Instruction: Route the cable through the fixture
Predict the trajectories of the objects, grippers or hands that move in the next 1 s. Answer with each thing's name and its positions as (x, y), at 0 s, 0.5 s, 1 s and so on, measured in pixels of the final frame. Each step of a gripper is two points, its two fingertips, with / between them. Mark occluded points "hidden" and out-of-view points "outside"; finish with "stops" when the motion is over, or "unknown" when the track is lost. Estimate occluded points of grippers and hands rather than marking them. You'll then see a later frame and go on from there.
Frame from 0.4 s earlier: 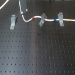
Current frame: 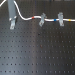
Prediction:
white cable with colored bands: (35, 17) (36, 17) (36, 16)
robot gripper: outside (6, 11)/(7, 10) (7, 14)/(7, 13)

